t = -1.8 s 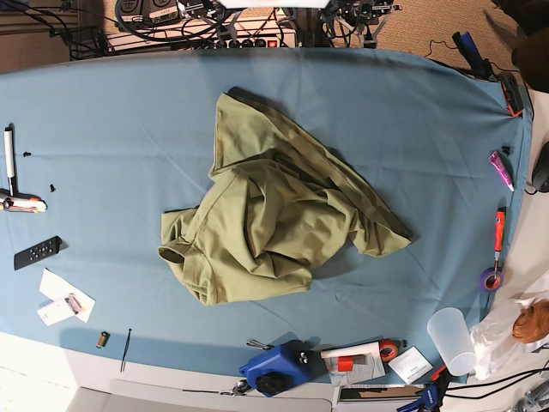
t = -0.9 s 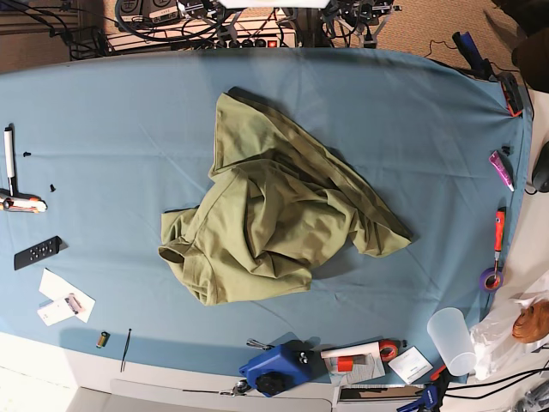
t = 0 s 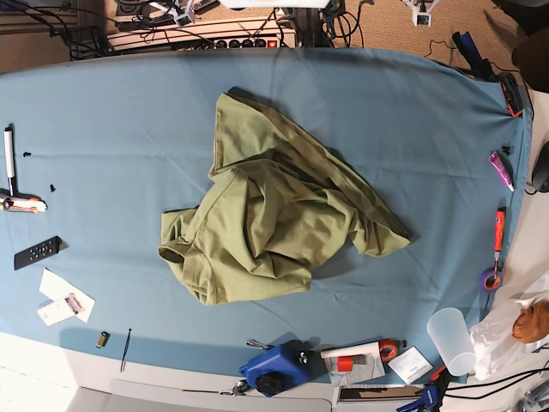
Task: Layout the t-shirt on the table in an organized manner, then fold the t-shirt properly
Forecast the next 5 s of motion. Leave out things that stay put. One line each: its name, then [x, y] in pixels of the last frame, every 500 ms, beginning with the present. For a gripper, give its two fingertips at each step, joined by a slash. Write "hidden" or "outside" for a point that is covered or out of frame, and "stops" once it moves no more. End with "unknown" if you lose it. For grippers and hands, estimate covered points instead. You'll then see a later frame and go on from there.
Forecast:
olive green t-shirt: [274, 210] [274, 210] [274, 210] [274, 210] [274, 210] [274, 210] [274, 210] [274, 210] [277, 214] [280, 215] [283, 218]
robot's left gripper: [412, 6]/[411, 6] [417, 1]/[416, 1] [460, 16]/[460, 16] [467, 77]/[466, 77] [475, 119]/[469, 119] [465, 150]/[450, 147] [468, 157]/[454, 155] [469, 161]/[454, 159] [468, 161]/[454, 159] [465, 162]/[451, 160] [463, 161]/[449, 159]
robot's right gripper: outside outside [180, 17]/[179, 17] [161, 59]/[161, 60] [143, 81]/[141, 82] [151, 116]/[123, 126] [192, 108]/[168, 119] [235, 109]/[213, 118] [269, 100]/[268, 101] [347, 119]/[346, 120] [369, 124]/[367, 129]

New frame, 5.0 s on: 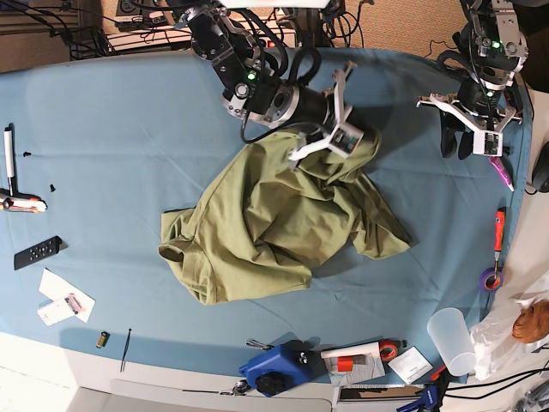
olive green t-shirt: [283, 218] [286, 210] [288, 203] [288, 203] [288, 203] [292, 203] [316, 207] [321, 208] stops
robot's left gripper: [463, 161]/[449, 159] [464, 160]/[449, 159] [441, 157]/[418, 148] [388, 133]/[366, 122] [388, 123]/[370, 116] [403, 131]/[402, 130] [473, 152]/[472, 152] [468, 151]/[467, 151] stops
robot's right gripper: [369, 124]/[367, 129] [393, 116]/[386, 133] [350, 200]/[336, 213] [197, 233]/[182, 238] [113, 236]/[97, 238] [93, 181]/[78, 182] [145, 172]/[132, 176] [192, 204]/[178, 210] [213, 192]/[200, 198] [206, 204]/[206, 204] [223, 193]/[205, 203]

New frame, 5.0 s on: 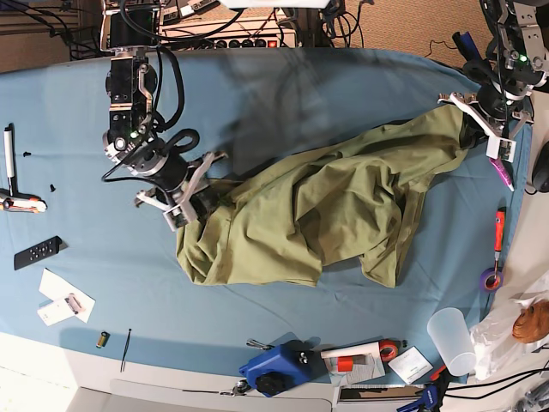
olive green t-shirt: [321, 208] [321, 208] [321, 208] [321, 208] [322, 206] [313, 190] [303, 165] [308, 176] [320, 199] [317, 222] [315, 239]
robot's left gripper: [468, 151]/[467, 151] [468, 151]/[467, 151] [468, 151]/[466, 150] [468, 151]/[466, 150] [468, 151]/[466, 150] [466, 142]/[465, 142] [465, 129]/[464, 129] [467, 136]/[465, 136] [499, 166]/[498, 166] [514, 207]/[512, 207] outside
robot's right gripper: [220, 195]/[206, 202] [239, 204]/[215, 212] [233, 206]/[209, 208] [234, 221]/[219, 223] [226, 213]/[225, 213] [199, 140]/[198, 140] [147, 74]/[146, 74] [150, 137]/[149, 137] [152, 206]/[151, 206] [136, 273]/[135, 274] [131, 325]/[130, 325]

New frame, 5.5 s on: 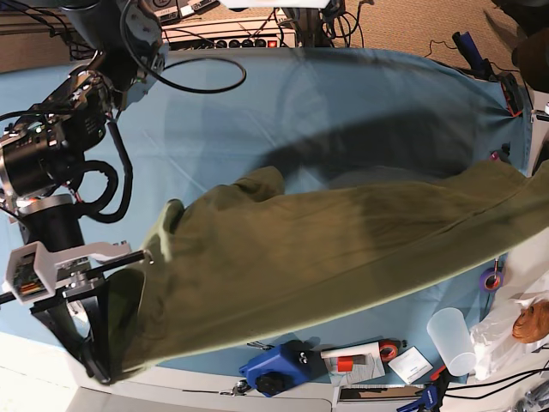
olive green t-shirt: [317, 255] [317, 253] [317, 252] [309, 258] stops
robot's left gripper: outside outside [547, 263]/[546, 262] [492, 312]/[490, 311] [458, 327]/[457, 327] [473, 311]/[451, 311] [527, 270]/[511, 273] [520, 199]/[505, 200] [503, 170]/[488, 171] [494, 173]/[480, 174] [491, 200]/[477, 200]
robot's right gripper: [106, 371]/[104, 371] [114, 362]/[113, 362] [124, 324]/[122, 324] [129, 324]/[128, 324] [147, 351]/[137, 351] [147, 372]/[130, 371] [116, 307]/[97, 309] [137, 193]/[121, 195] [197, 182]/[182, 182] [217, 208]/[208, 208] [215, 234]/[213, 234]

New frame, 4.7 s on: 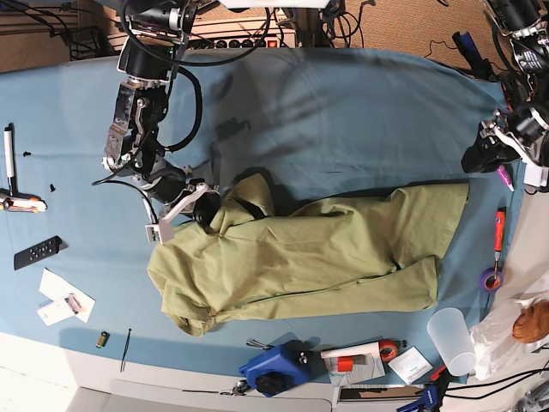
olive green t-shirt: [305, 257] [307, 259] [309, 259] [309, 260] [313, 263] stops
robot's left gripper: [485, 177]/[471, 176] [480, 197]/[464, 195] [472, 195]/[453, 192] [455, 216]/[453, 216] [468, 235]/[467, 235] [500, 242]/[499, 242] [488, 236]/[487, 236] [501, 236]/[485, 238] outside outside outside
robot's right gripper: [216, 212]/[214, 213] [213, 248]/[211, 249] [200, 249]/[198, 249] [205, 248]/[203, 248] [189, 291]/[187, 292] [167, 319]/[164, 319] [163, 283]/[161, 283] [147, 293]/[134, 293] [122, 271]/[111, 270] [216, 230]/[205, 231] [254, 226]/[240, 228]

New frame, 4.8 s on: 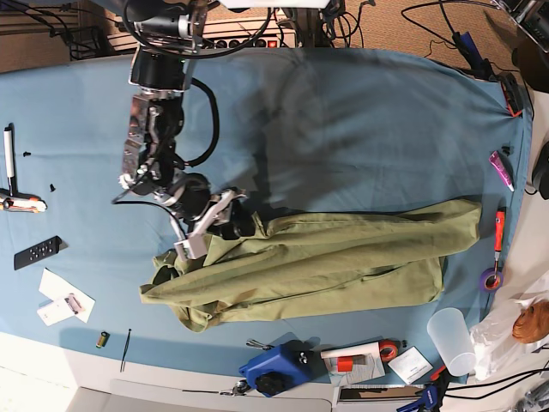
robot's left gripper: outside outside outside outside outside outside outside outside outside [521, 209]/[520, 210] [489, 227]/[473, 228]
robot's right gripper: [255, 223]/[242, 227] [255, 221]/[242, 224] [236, 207]/[222, 208] [224, 214]/[209, 214] [253, 221]/[239, 220] [253, 216]/[252, 216] [255, 214]/[253, 214] [258, 208]/[243, 211] [246, 222]/[230, 224] [231, 225]/[230, 225] [213, 220]/[212, 220]

